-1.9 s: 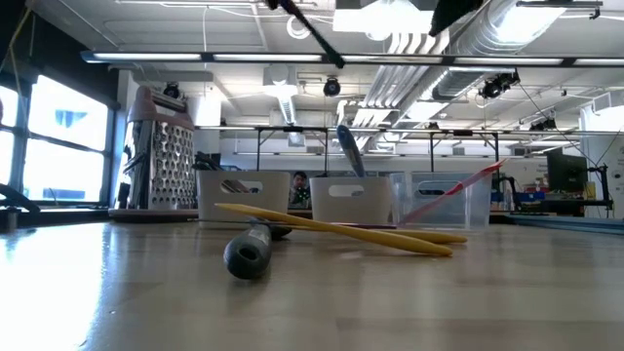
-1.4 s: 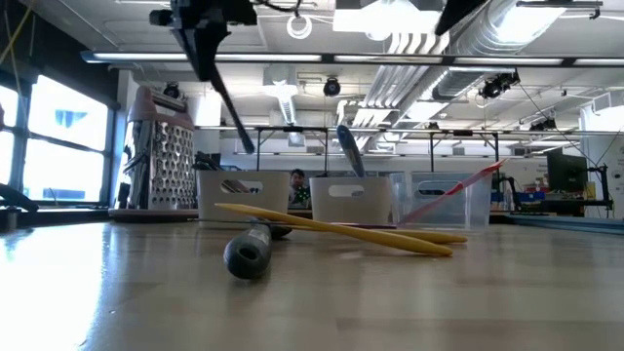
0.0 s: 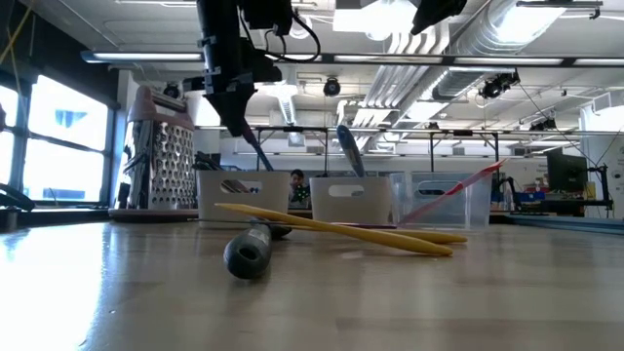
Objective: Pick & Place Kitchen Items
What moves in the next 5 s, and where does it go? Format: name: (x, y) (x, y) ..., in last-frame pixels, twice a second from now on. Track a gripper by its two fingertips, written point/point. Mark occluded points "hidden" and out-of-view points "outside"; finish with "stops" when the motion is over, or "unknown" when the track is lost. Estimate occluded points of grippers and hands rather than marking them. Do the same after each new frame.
purple and grey utensil: (255, 145) (253, 146) (245, 160) (239, 186) (237, 190) stops
robot's left gripper: (238, 136)/(238, 136) (236, 138)/(236, 138) (233, 156)/(234, 156) (224, 164)/(234, 166) (210, 152)/(222, 145) (218, 134)/(229, 132) (275, 24)/(277, 8) (315, 47)/(307, 40) (324, 96)/(309, 88) (349, 166)/(337, 166) (356, 191)/(345, 192)
robot's right gripper: (414, 24)/(413, 32) (415, 22)/(413, 31) (419, 22)/(416, 32) (421, 23)/(417, 33) (420, 23)/(416, 32) (420, 20)/(416, 31) (438, 11)/(430, 28) outside/(448, 15) outside outside outside

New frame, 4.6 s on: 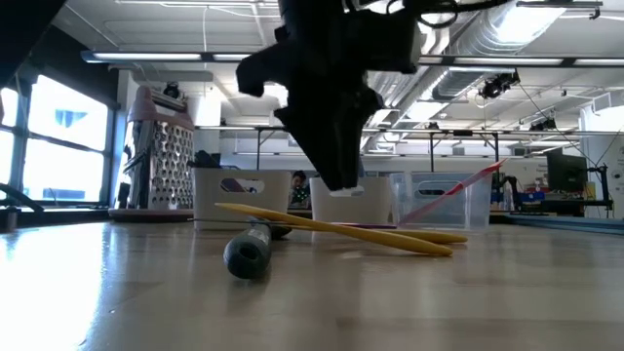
wooden spatula: (336, 229) (336, 229) (336, 229) (336, 229) (335, 229) (337, 229) (334, 209) (328, 159) (320, 88) hidden hidden
robot's left gripper: (351, 181)/(339, 182) (356, 195)/(345, 197) (347, 222)/(336, 224) (346, 226)/(334, 227) (334, 244)/(322, 245) (328, 245)/(326, 245) (327, 230)/(325, 230) (325, 186)/(323, 186) (311, 83)/(309, 82) outside outside

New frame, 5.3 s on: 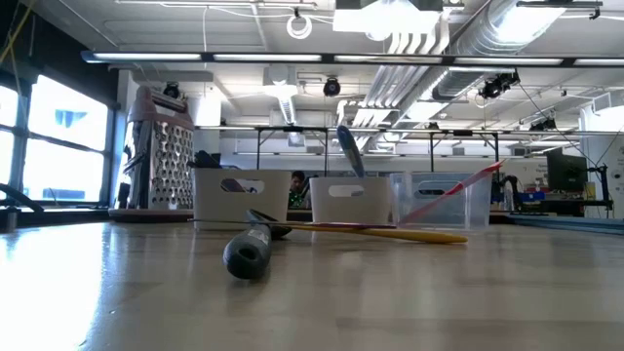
wooden spatula: hidden hidden hidden hidden hidden hidden hidden hidden hidden (474, 4) (426, 23)

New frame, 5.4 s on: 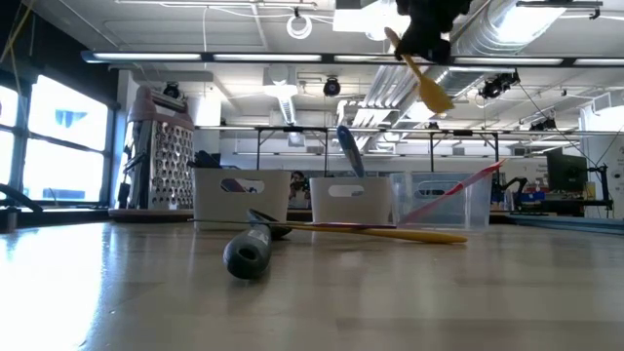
wooden spatula: (421, 75) (462, 96) (475, 144) (474, 151) (474, 157) (473, 165) (467, 183) stops
robot's left gripper: outside (273, 5)/(276, 9) (272, 26)/(275, 24) (272, 25)/(274, 24) (272, 26)/(275, 24) (272, 26)/(275, 22) (272, 26)/(275, 22) (272, 26)/(275, 22) (271, 26)/(276, 21) (269, 27)/(277, 16) (258, 30)/(269, 17)
robot's right gripper: (395, 52)/(395, 53) (422, 84)/(422, 86) (438, 141)/(439, 142) (455, 164)/(456, 165) (454, 164)/(456, 166) (443, 167)/(446, 170) (428, 167)/(437, 176) (422, 133)/(429, 145) (429, 86)/(434, 101) (447, 30)/(446, 52) outside/(467, 11)

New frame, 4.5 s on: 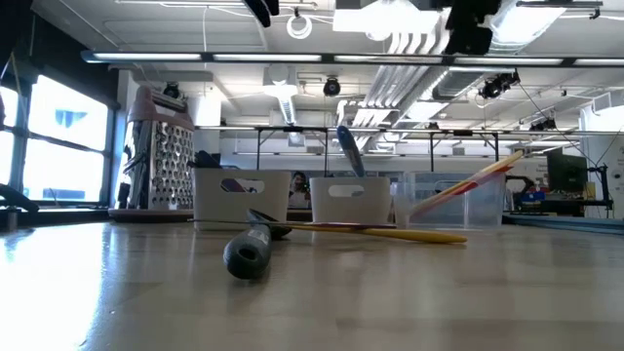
robot's left gripper: (269, 27)/(277, 16) (258, 30)/(269, 17) outside outside outside outside outside outside outside outside outside
robot's right gripper: (447, 30)/(446, 52) outside/(467, 11) outside outside outside outside outside outside outside outside outside

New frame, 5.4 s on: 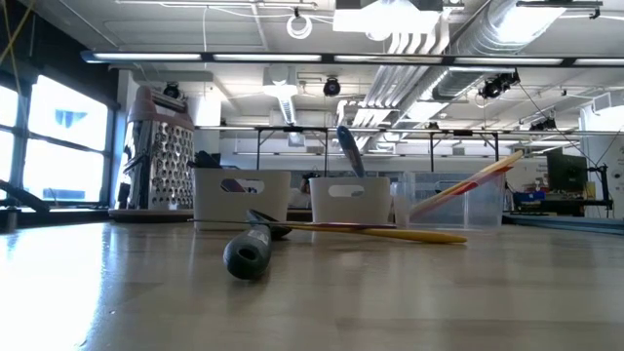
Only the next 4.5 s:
robot's right gripper: outside outside outside (358, 60)/(345, 77) (326, 128)/(313, 140) (335, 168)/(320, 168) (346, 219)/(325, 213) (338, 224)/(318, 216) (335, 250)/(318, 241) (341, 256)/(337, 254)

